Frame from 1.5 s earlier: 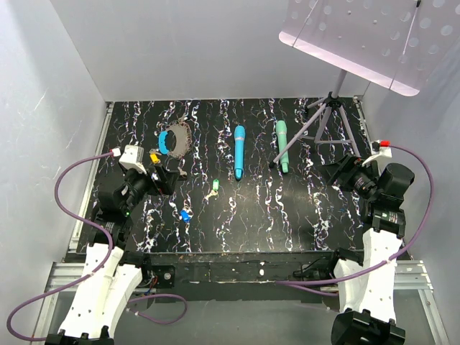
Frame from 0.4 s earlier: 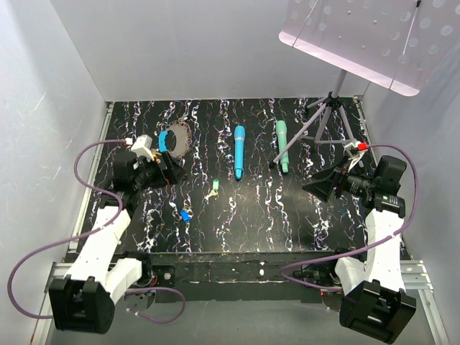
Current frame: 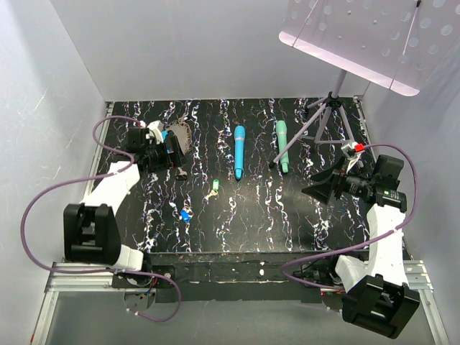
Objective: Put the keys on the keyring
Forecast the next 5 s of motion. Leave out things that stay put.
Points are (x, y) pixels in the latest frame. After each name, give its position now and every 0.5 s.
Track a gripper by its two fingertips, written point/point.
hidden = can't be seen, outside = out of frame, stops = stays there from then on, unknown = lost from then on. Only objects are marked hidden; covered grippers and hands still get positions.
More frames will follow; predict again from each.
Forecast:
robot's left gripper: (168, 166)/(188, 162) (174, 171)/(195, 170) (175, 172)/(195, 174) (176, 178)/(196, 180) (183, 173)/(190, 173) (183, 172)/(189, 172) (182, 153)/(187, 153) (180, 145)/(186, 145) (182, 139)/(188, 139) (186, 143)/(190, 143) (188, 143)/(190, 143)

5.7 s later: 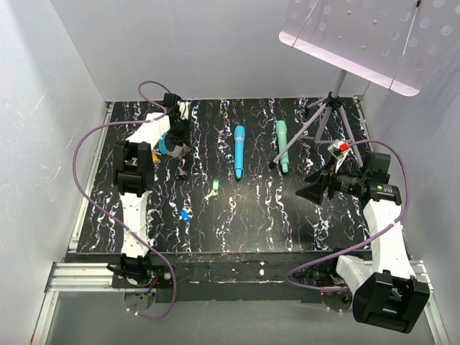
robot's left gripper: (184, 145)/(190, 145) (166, 143)/(178, 139) (179, 180)/(187, 176) (182, 179)/(188, 176) (183, 177)/(188, 174) (184, 175)/(188, 173) (185, 174)/(189, 172) (185, 172)/(188, 171) (185, 173)/(186, 172) (185, 173)/(185, 173) (185, 169)/(185, 169)

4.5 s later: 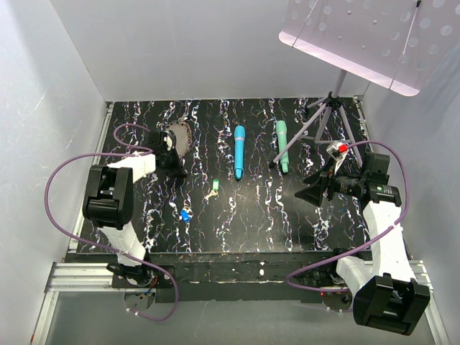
black-headed key with ring: (182, 174) (185, 171) (188, 168) (205, 181) (223, 194) (240, 207) (242, 209) (243, 211) (244, 213) stops
robot's left gripper: (185, 173)/(185, 173) (185, 168)/(185, 168) (186, 162)/(186, 162) (213, 176)/(213, 176) (238, 198)/(238, 198) (243, 203)/(243, 203) (243, 205)/(243, 205) (244, 205)/(244, 205) (247, 208)/(247, 208) stops
robot's right gripper: (295, 193)/(304, 180) (295, 193)/(303, 180) (295, 197)/(303, 181) (297, 203)/(304, 183) (297, 205)/(304, 185) (292, 210)/(293, 188) (287, 211)/(286, 188) (280, 211)/(276, 188) (261, 209)/(257, 193) (253, 210)/(251, 204) (251, 210)/(250, 205)

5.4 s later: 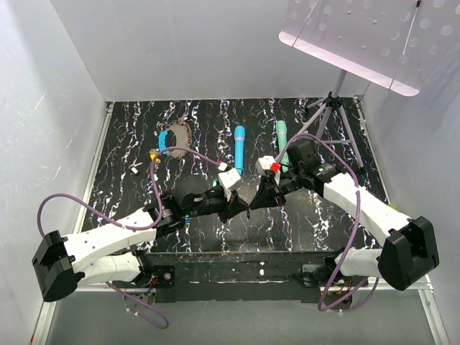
black-headed key with ring: (249, 213) (250, 215) (258, 216) (265, 208) (260, 202) (257, 207) (255, 212) (254, 212) (253, 215) (249, 216) (247, 215)
robot's left gripper: (249, 206)/(249, 206) (241, 201)/(247, 210) (226, 193)/(239, 217) (240, 196)/(247, 220) (246, 205)/(249, 216) (250, 205)/(252, 213) (252, 204)/(254, 211) (254, 210)/(254, 211) (254, 213)/(254, 213) (250, 212)/(250, 212) (247, 211)/(247, 211)
robot's right gripper: (250, 208)/(249, 207) (251, 210)/(251, 210) (261, 207)/(261, 207) (271, 215)/(271, 215) (261, 203)/(261, 203) (259, 207)/(259, 207) (257, 209)/(257, 209) (256, 210)/(256, 210) (256, 213)/(256, 213) (258, 218)/(257, 206) (254, 219)/(252, 206)

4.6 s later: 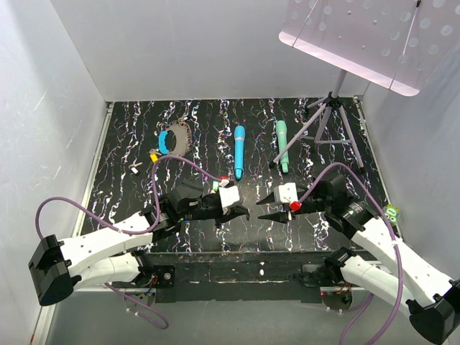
robot's right gripper: (257, 218)/(256, 204) (253, 218)/(251, 205) (250, 215)/(248, 206) (248, 213)/(248, 210) (252, 212)/(252, 212) (256, 212)/(256, 212) (254, 209)/(254, 209) (253, 210)/(253, 210) (253, 212)/(253, 212) (254, 216)/(253, 207) (250, 216)/(249, 206)

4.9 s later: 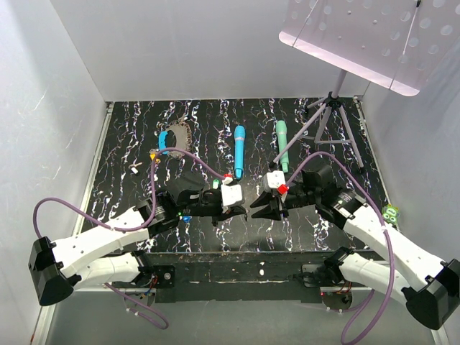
black-headed key with ring: (246, 216) (246, 216) (246, 216) (254, 224) (254, 228) (253, 222) hidden hidden hidden (264, 209) (260, 208)
robot's left gripper: (246, 212)/(246, 212) (246, 212)/(246, 212) (246, 212)/(246, 212) (224, 201)/(230, 219) (219, 200)/(226, 219) (210, 189)/(225, 214) (192, 187)/(211, 207) (196, 191)/(214, 208) (192, 192)/(211, 208) stops
robot's right gripper: (251, 217)/(250, 207) (247, 215)/(246, 208) (246, 213)/(246, 212) (255, 217)/(255, 217) (256, 228)/(256, 228) (252, 218)/(252, 218) (278, 207)/(278, 207) (288, 217)/(288, 217) (273, 206)/(273, 206) (261, 203)/(261, 203) (257, 202)/(257, 202)

